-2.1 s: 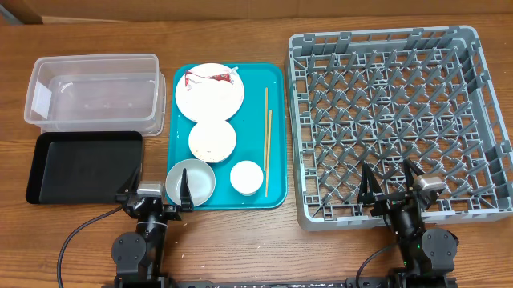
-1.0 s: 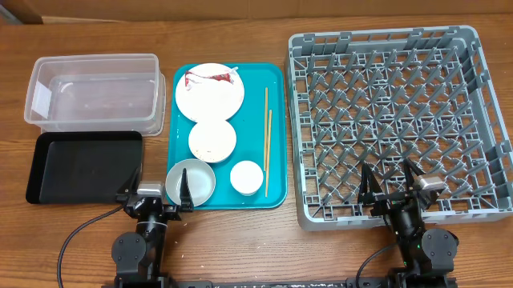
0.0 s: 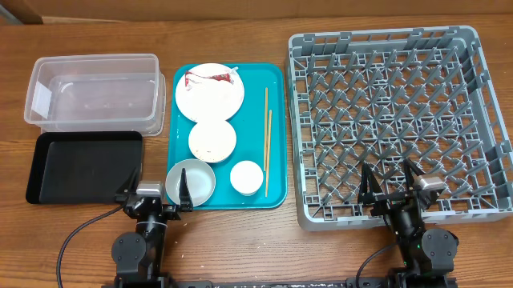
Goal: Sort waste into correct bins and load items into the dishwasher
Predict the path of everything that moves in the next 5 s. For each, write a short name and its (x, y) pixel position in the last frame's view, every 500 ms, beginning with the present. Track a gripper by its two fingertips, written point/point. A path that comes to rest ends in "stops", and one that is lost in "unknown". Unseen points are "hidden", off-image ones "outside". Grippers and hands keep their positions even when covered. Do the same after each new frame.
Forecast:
crumpled white napkin: (209, 93) (209, 93) (209, 93) (209, 93) (209, 93) (209, 93) (209, 93) (209, 93) (210, 92) (211, 85) (205, 67)
robot's left gripper: (139, 168)/(182, 170) (138, 168)/(182, 170) (136, 159)/(183, 164) (122, 155)/(175, 160) (98, 147)/(161, 153) (114, 62)/(170, 74) (168, 38)/(211, 49) (190, 57)/(220, 73) (200, 84)/(224, 101) (212, 96)/(213, 97) (206, 68)/(206, 68)
robot's right gripper: (365, 165)/(405, 159) (365, 165)/(405, 159) (364, 163)/(405, 154) (375, 161)/(422, 149) (390, 163)/(450, 148) (384, 111)/(439, 95) (371, 87)/(417, 78) (354, 101)/(394, 95) stops

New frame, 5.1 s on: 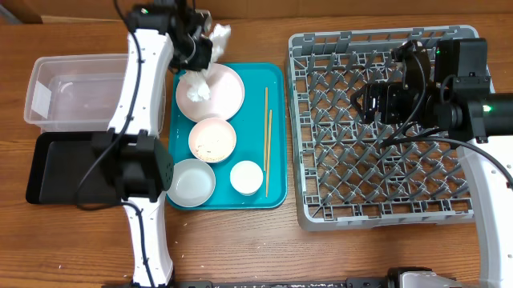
crumpled white napkin: (204, 64) (144, 56) (118, 78) (116, 93) (118, 98) stops
red wrapper: hidden (181, 61) (181, 61) (181, 61) (181, 61) (181, 61) (181, 61) hidden hidden hidden (101, 72)
robot's left gripper: (203, 62)/(203, 62) (142, 60)/(142, 60) (114, 89)/(119, 86) (91, 83)/(126, 66) (168, 25)/(209, 27) (174, 48)/(209, 42) (182, 58)/(207, 52) (190, 58)/(199, 56) (194, 62)/(194, 62) (186, 43)/(186, 43) (110, 61)/(110, 61)

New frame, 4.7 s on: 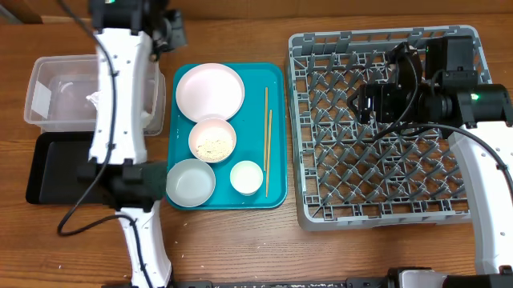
red wrapper: hidden (101, 72) (117, 87) (123, 93) stops
white cup: (246, 178) (246, 178) (246, 178) (246, 178) (246, 178) (247, 177) (253, 167) (265, 119) (269, 98) (267, 98) (294, 99)
robot's left gripper: (165, 44)/(165, 44) (110, 70)/(112, 69) (125, 82)/(152, 71) (194, 101)/(225, 102) (223, 161)/(247, 167) (233, 170)/(239, 171) (242, 175)/(242, 175) (258, 113)/(258, 112) (262, 102)/(262, 102) (266, 104)/(266, 104) (263, 104)/(262, 96)
robot's right gripper: (350, 106)/(388, 102) (350, 108)/(388, 104) (350, 109)/(388, 105) (350, 113)/(388, 109) (350, 111)/(387, 107) (350, 109)/(388, 105) (344, 109)/(379, 105) (317, 105)/(338, 96) (290, 103)/(304, 85) (275, 106)/(282, 93) (284, 101)/(292, 92)

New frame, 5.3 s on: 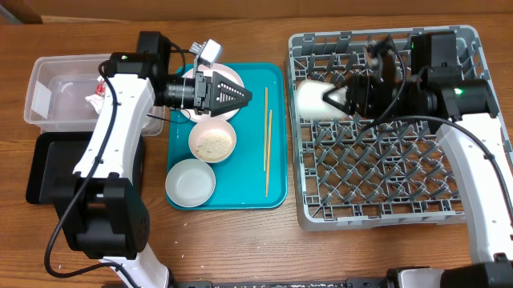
white cup: (322, 100) (360, 167) (355, 183) (350, 199) stops
small pink bowl: (212, 140) (212, 140) (212, 140) (212, 140) (212, 140) (212, 140) (212, 140) (212, 140) (212, 142) (209, 144) (199, 124)
white rice: (213, 146) (213, 146) (213, 146) (213, 146) (213, 146) (213, 146) (213, 146) (213, 146) hidden (209, 151) (198, 131)
robot's left gripper: (247, 101)/(251, 94) (226, 109)/(242, 104) (222, 112)/(241, 107) (221, 113)/(240, 108) (209, 103)/(230, 100) (201, 124)/(228, 126) (226, 140)/(244, 142) (227, 151)/(240, 153) (231, 154)/(238, 155) (234, 150)/(234, 150) (228, 127)/(229, 127)
robot's right gripper: (326, 101)/(343, 103) (358, 160)/(385, 165) (350, 177)/(377, 182) (342, 180)/(381, 188) (325, 137)/(363, 145) (315, 123)/(352, 130) (318, 126)/(355, 132) stops

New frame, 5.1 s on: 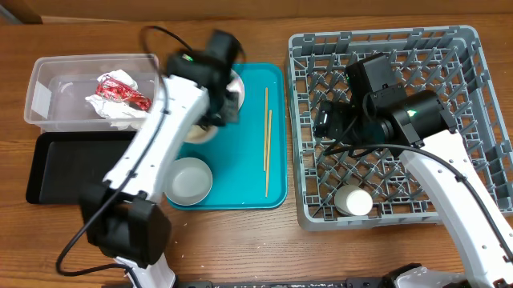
small pink bowl: (197, 120) (133, 130) (115, 158) (101, 151) (97, 142) (92, 132) (95, 135) (143, 111) (202, 114) (223, 134) (228, 139)
white rice: (196, 127) (128, 137) (107, 159) (91, 180) (98, 175) (106, 170) stops
robot's left gripper: (217, 120)/(217, 120) (155, 126)/(155, 126) (129, 143)/(129, 143) (101, 139)/(101, 139) (81, 121)/(81, 121) (80, 120)/(80, 120) (83, 123)/(83, 123) (134, 101)/(134, 101) (239, 116)/(239, 116) (243, 139)/(243, 139) (235, 121)/(245, 123)

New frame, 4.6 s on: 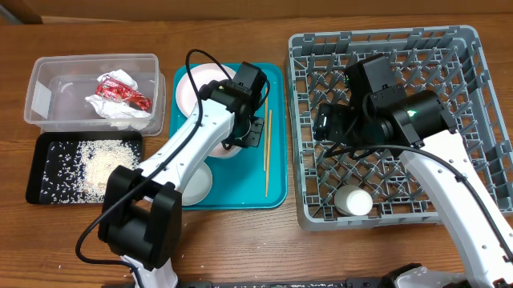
small pink bowl: (224, 136) (229, 140) (229, 140) (229, 140) (232, 143) (257, 97) (300, 49) (325, 40) (335, 44) (334, 52) (324, 56)
robot's left gripper: (241, 139)/(245, 139) (227, 111)/(238, 112) (159, 92)/(171, 88) (150, 91)/(178, 85) (143, 93)/(184, 83) stops
robot's right gripper: (318, 130)/(356, 135) (310, 121)/(347, 126) (243, 127)/(275, 127) (245, 144)/(264, 145) (255, 147)/(256, 147) (278, 110)/(278, 110) (340, 53)/(340, 53) (360, 39)/(360, 39) (358, 45)/(359, 45) (356, 52)/(356, 52) (338, 59)/(343, 57)

